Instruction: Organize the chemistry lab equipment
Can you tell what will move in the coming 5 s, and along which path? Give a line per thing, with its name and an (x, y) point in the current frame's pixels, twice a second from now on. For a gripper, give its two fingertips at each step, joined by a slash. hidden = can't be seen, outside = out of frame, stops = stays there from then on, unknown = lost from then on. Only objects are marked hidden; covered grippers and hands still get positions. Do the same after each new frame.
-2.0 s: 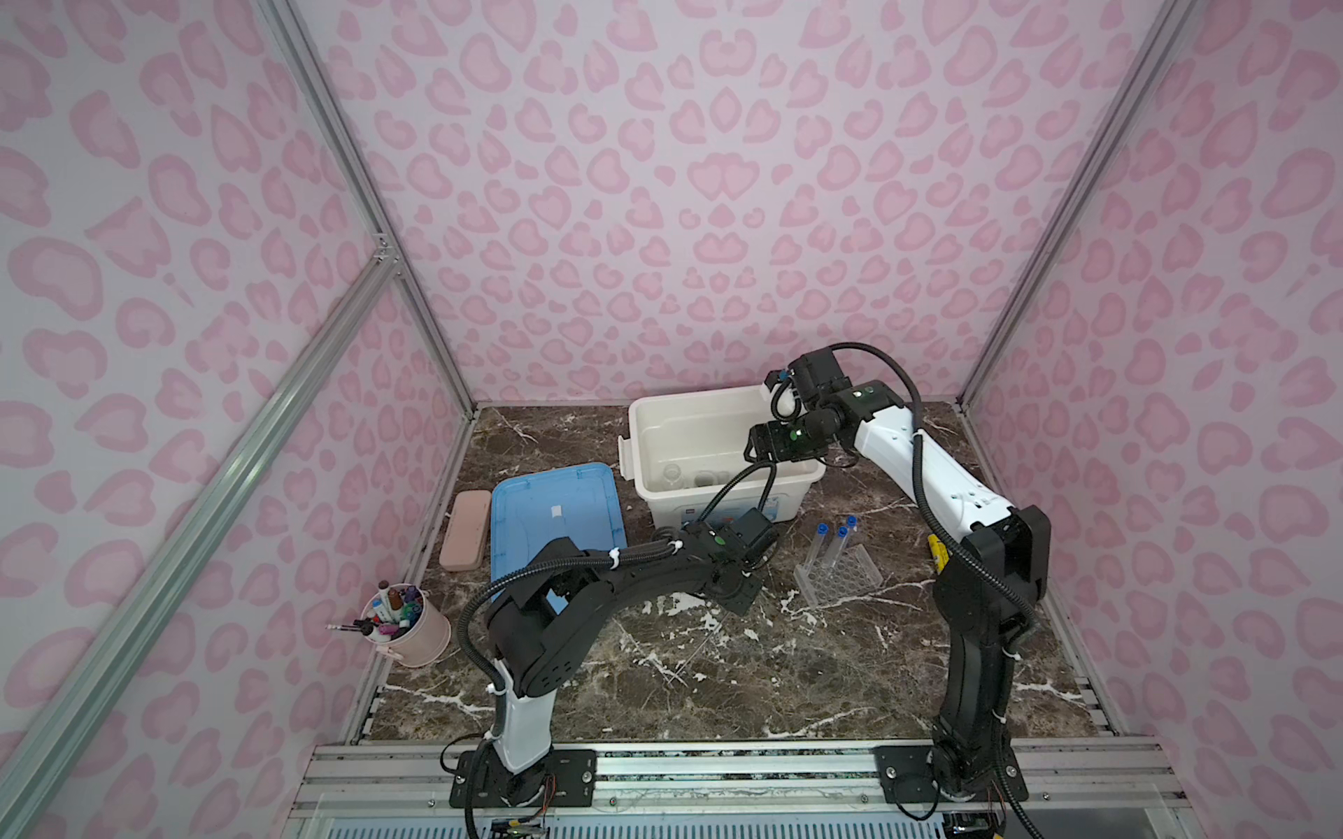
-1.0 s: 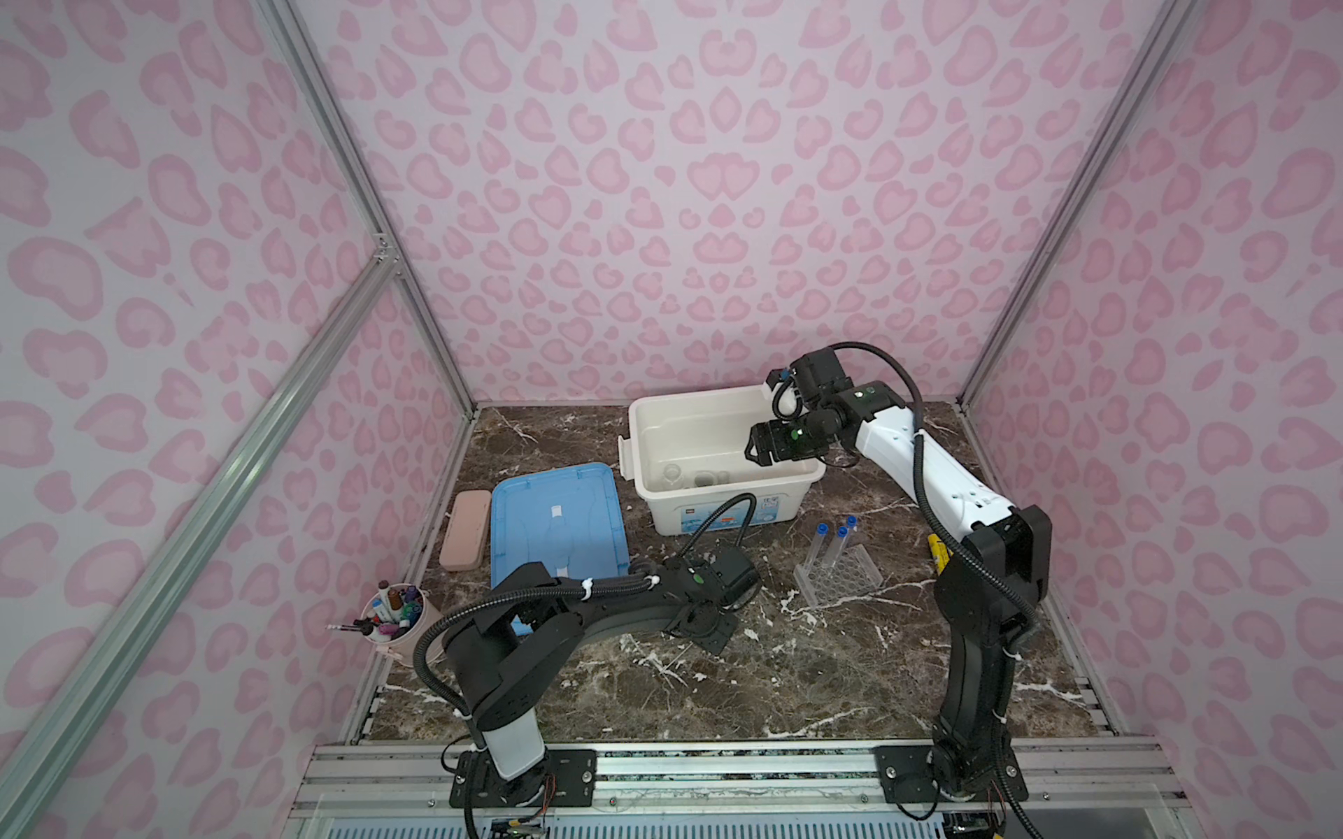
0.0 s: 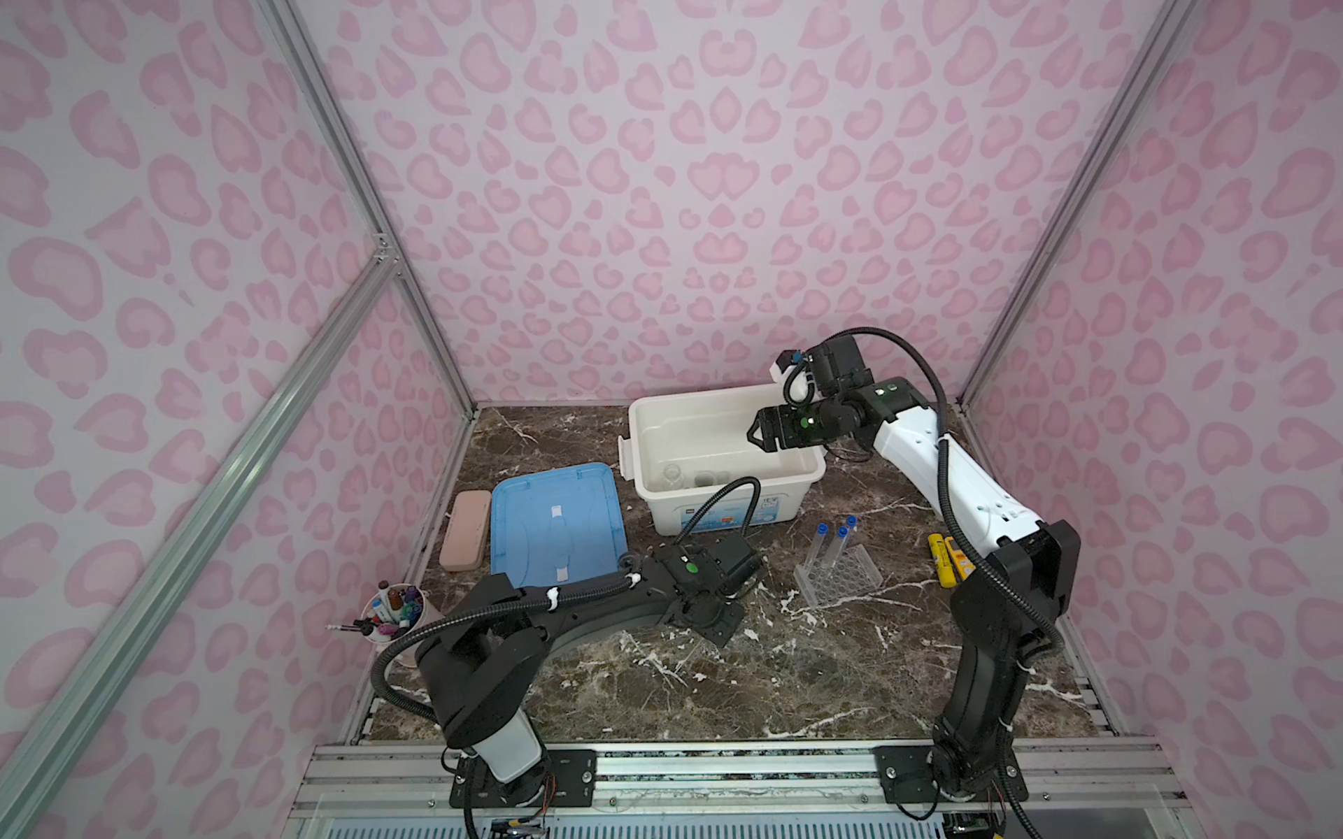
clear plastic pipette: (722, 625) hidden hidden hidden hidden hidden (734, 468) stops
robot's left gripper: (717, 621)/(717, 621) (714, 581)/(715, 582) (710, 499)/(711, 500) (720, 441)/(721, 442) (726, 437)/(726, 438) (732, 447)/(733, 448) (732, 461)/(733, 462) (730, 463)/(732, 464) (727, 460)/(732, 465) (718, 438)/(745, 462) (709, 393)/(751, 423)
robot's right gripper: (750, 437)/(788, 431) (781, 428)/(820, 424) (808, 431)/(848, 431) (811, 440)/(851, 439) (805, 449)/(842, 449) (803, 452)/(834, 452) (803, 454)/(833, 454) (799, 455)/(829, 456) (798, 453)/(829, 454) (800, 450)/(833, 450) (803, 444)/(839, 445)

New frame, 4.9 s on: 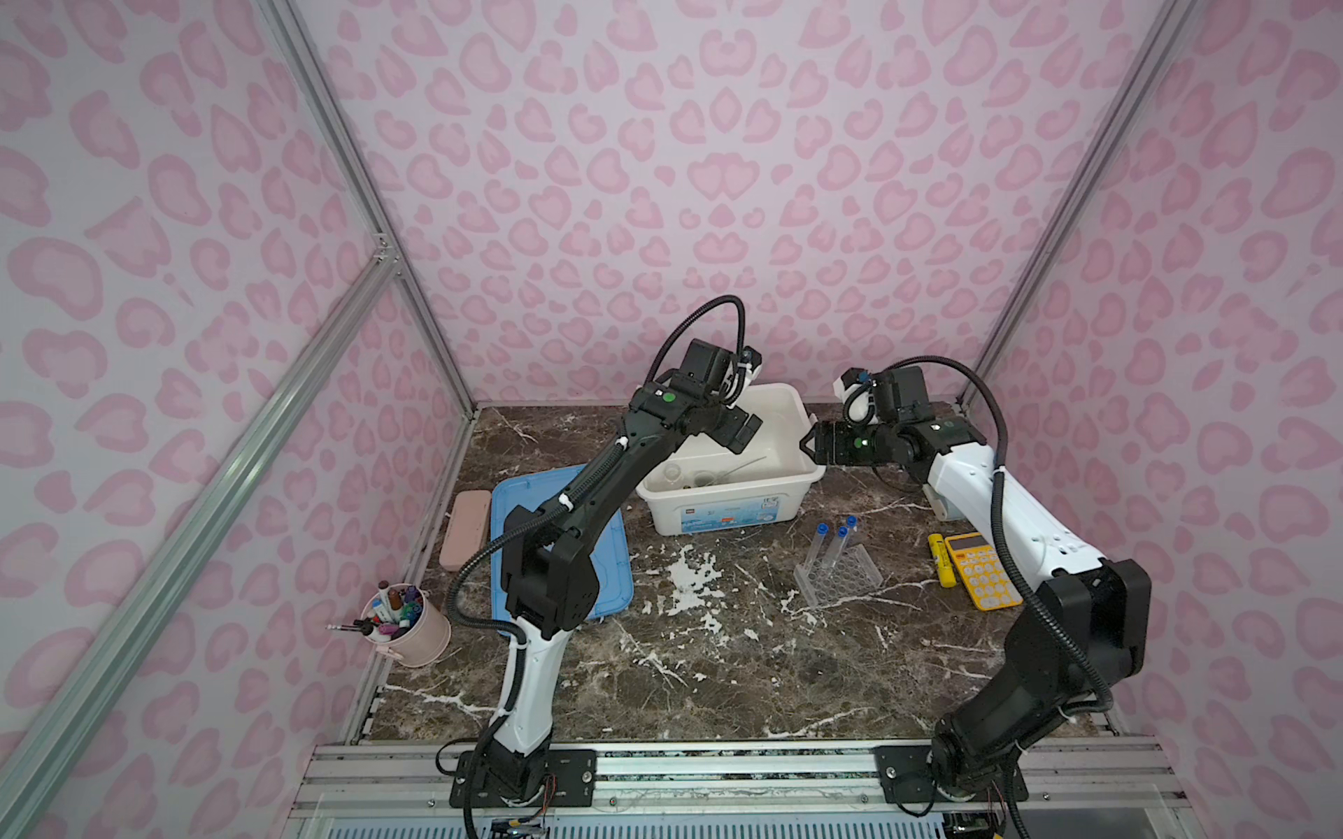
blue plastic lid: (560, 543) (560, 543) (560, 543) (560, 543) (560, 543) (560, 543) (569, 540) (578, 537) (579, 537) (583, 534) (579, 522)
robot's left gripper: (714, 398)/(754, 429) (644, 388)/(699, 408) (497, 492)/(556, 478) (476, 548)/(523, 529) (483, 566)/(524, 548) (490, 570)/(525, 555) (501, 569)/(531, 556) (509, 558)/(539, 545) (512, 577)/(535, 565) (523, 570)/(530, 567) (528, 565)/(530, 564)
robot's right gripper: (802, 445)/(837, 446) (805, 447)/(841, 448) (805, 448)/(841, 448) (805, 448)/(840, 448) (808, 449)/(843, 450) (815, 456)/(849, 458) (822, 454)/(856, 457) stops

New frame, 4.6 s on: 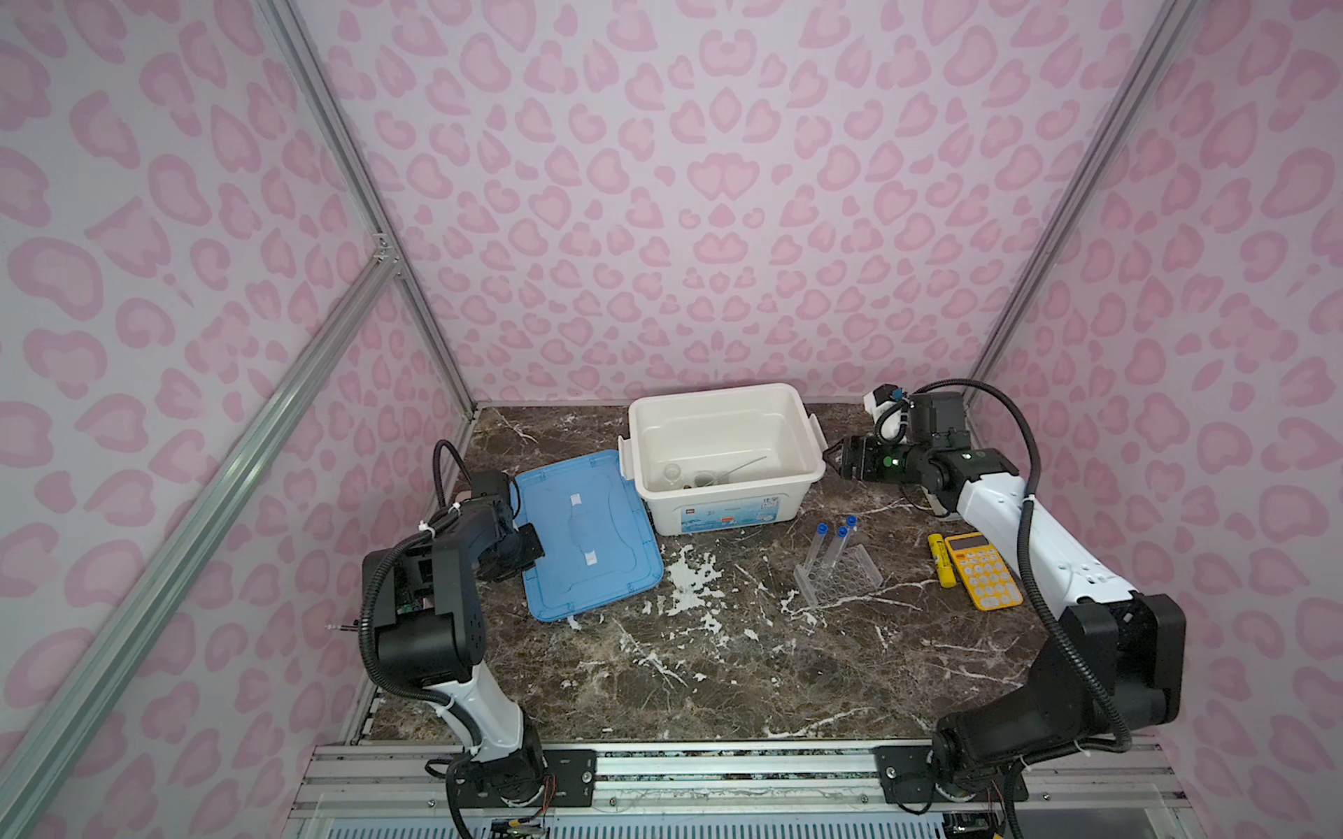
blue plastic lid: (583, 533) (578, 519) (573, 505) (551, 483) (525, 452) (521, 421) (576, 384) (661, 366) (715, 369) (744, 372) (749, 364)
robot's left gripper: (524, 569)/(530, 566) (528, 563)/(529, 562) (513, 533)/(514, 532) (487, 508)/(489, 508) (455, 483)/(457, 483) (444, 457)/(446, 456) (505, 421)/(506, 421) (593, 402)/(594, 401) (646, 393)/(647, 393) (671, 397)/(672, 397) (684, 392)/(686, 391)
robot's right gripper: (825, 455)/(860, 458) (827, 456)/(862, 459) (828, 454)/(863, 457) (827, 448)/(862, 451) (816, 444)/(851, 446) (814, 442)/(848, 443) (797, 434)/(830, 433) (787, 421)/(810, 419) (792, 414)/(811, 413) stops

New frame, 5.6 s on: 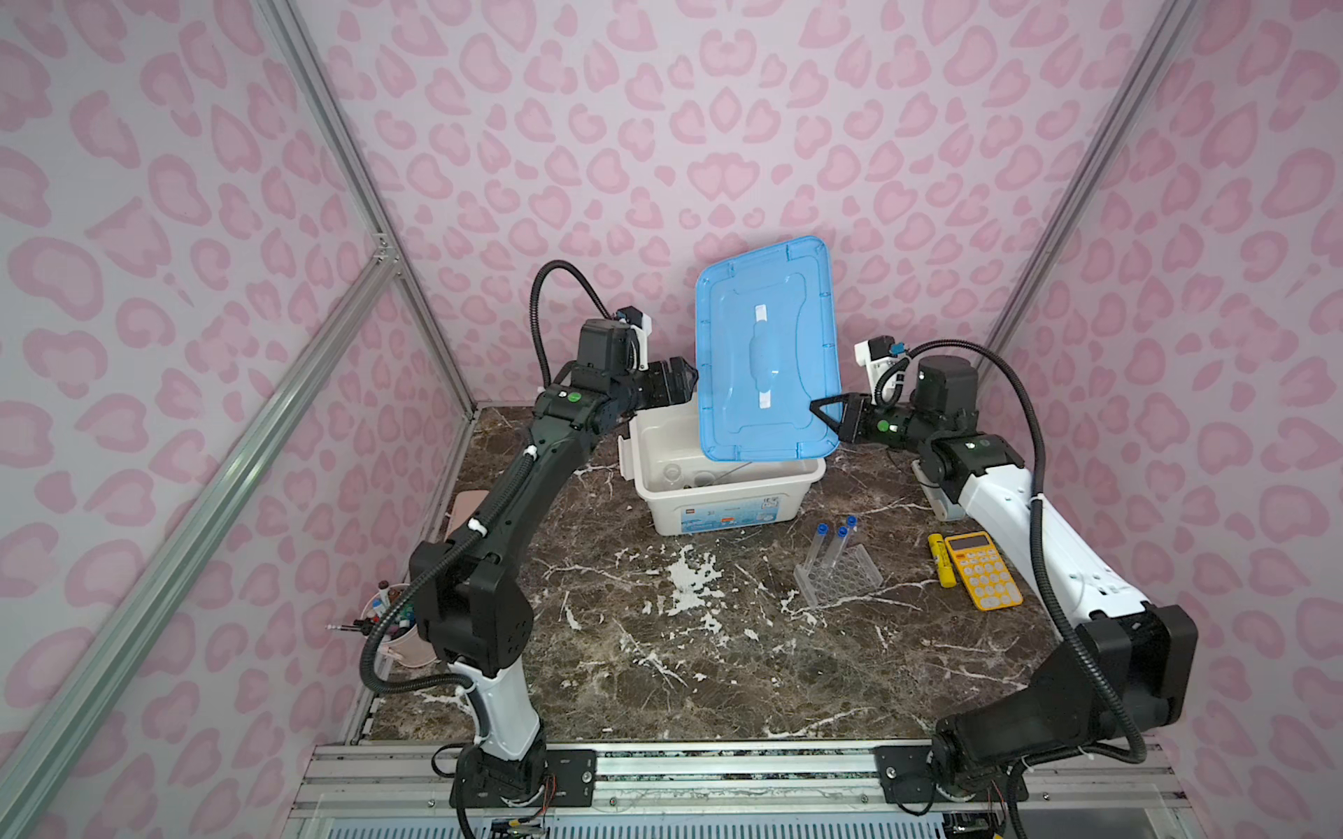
blue plastic lid: (766, 352) (766, 327) (734, 342) (722, 361) (716, 380) (710, 399) stops
robot's left gripper: (654, 382)/(696, 374) (613, 369)/(658, 357) (607, 372)/(636, 356) (602, 380)/(627, 361) (596, 386)/(619, 367) (603, 401)/(623, 380) (617, 398)/(630, 381) (627, 415)/(635, 404) (630, 420)/(634, 414) (624, 411)/(626, 404) (629, 402)/(631, 396)
robot's right gripper: (811, 405)/(815, 405) (815, 384)/(821, 381) (804, 400)/(810, 395) (792, 406)/(797, 401) (782, 415)/(786, 410) (765, 436)/(768, 431) (762, 441)/(765, 436) (755, 449)/(760, 440) (749, 473)/(759, 446) (742, 488)/(754, 452) (749, 491)/(773, 450)

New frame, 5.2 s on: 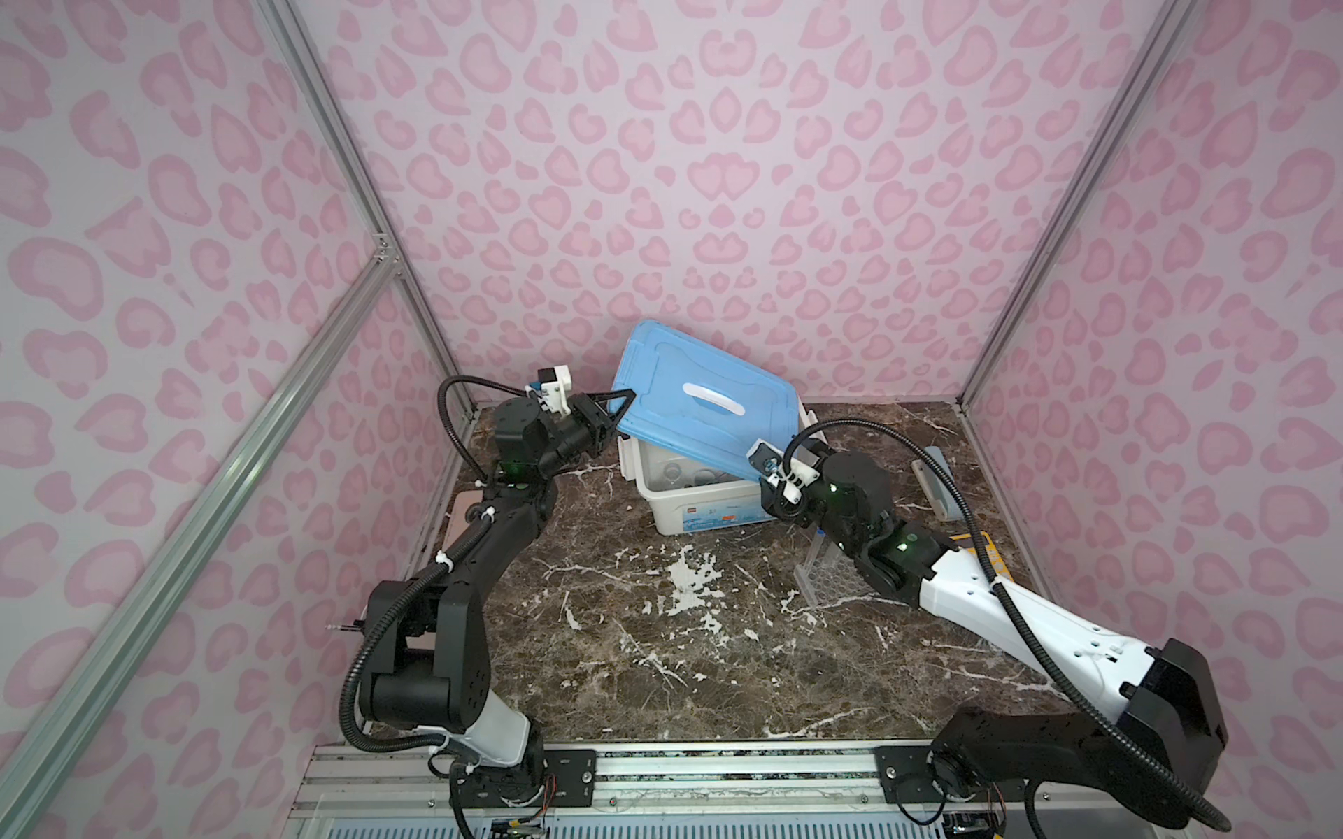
blue plastic lid: (707, 401) (713, 404) (717, 407) (722, 410) (726, 408) (728, 406) (730, 410) (725, 421) (718, 429) stops
robot's left gripper: (633, 400)/(634, 394) (641, 398)/(642, 393) (643, 411)/(644, 406) (650, 412)/(651, 407) (657, 417)/(658, 411) (659, 425)/(660, 420) (667, 432)/(669, 427) (669, 448)/(673, 440) (662, 467)/(675, 448) (653, 476)/(680, 449) (648, 482)/(682, 457)
robot's right gripper: (762, 478)/(793, 440) (816, 428)/(856, 417) (809, 424)/(835, 427) (802, 424)/(820, 430) (800, 415)/(813, 421) (798, 403)/(810, 410) stops

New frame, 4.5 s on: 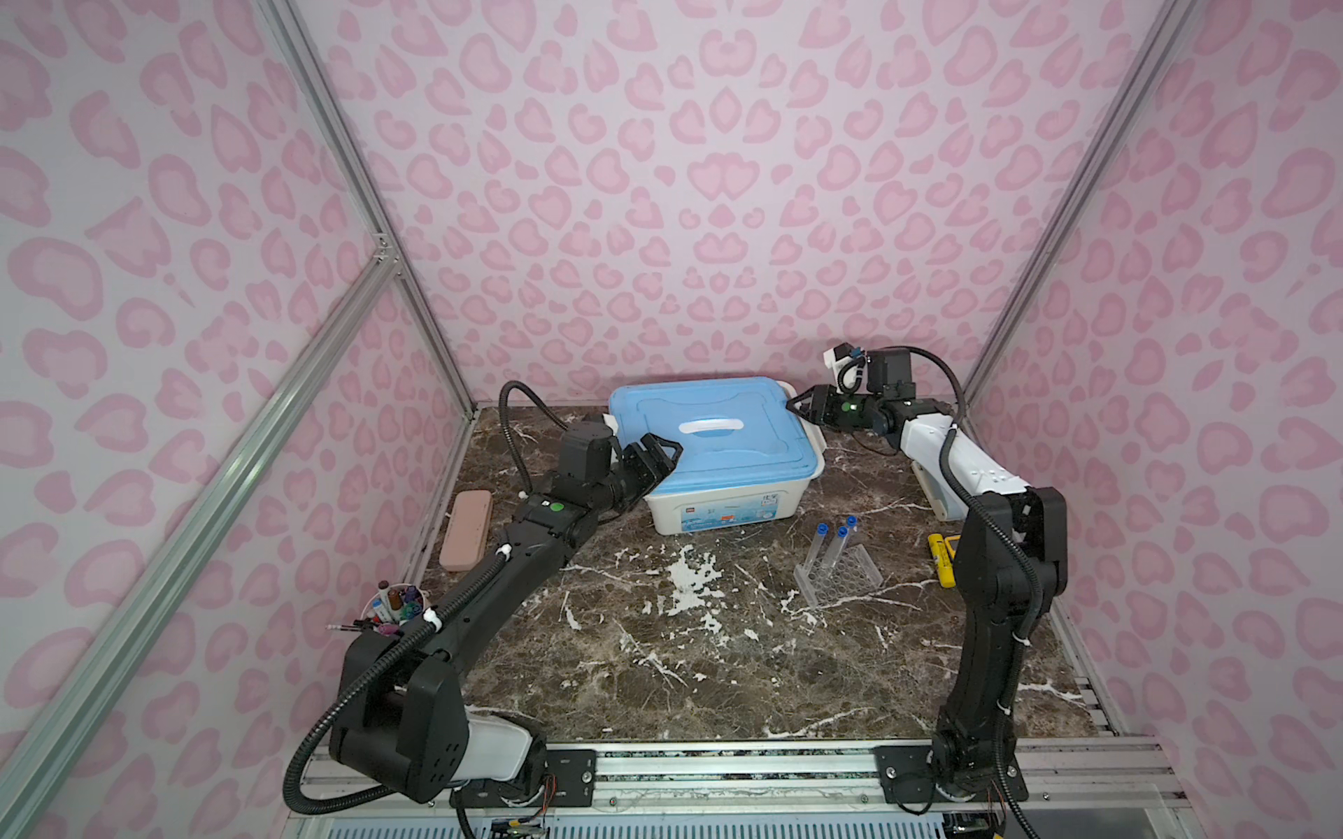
robot's left gripper: (652, 475)/(680, 448) (648, 482)/(682, 457) (634, 487)/(673, 467) (637, 483)/(674, 467) (641, 486)/(678, 472) (629, 485)/(677, 467) (604, 484)/(647, 462) (620, 477)/(657, 455) (634, 475)/(662, 453) (638, 469)/(660, 448) (641, 458)/(660, 441)
robot's right gripper: (788, 405)/(800, 410) (792, 406)/(804, 411) (792, 411)/(805, 416) (793, 412)/(806, 417) (794, 415)/(807, 420) (795, 415)/(813, 421) (807, 414)/(831, 425) (800, 420)/(821, 434) (801, 424)/(815, 436) (807, 421)/(822, 430) (805, 424)/(826, 431)

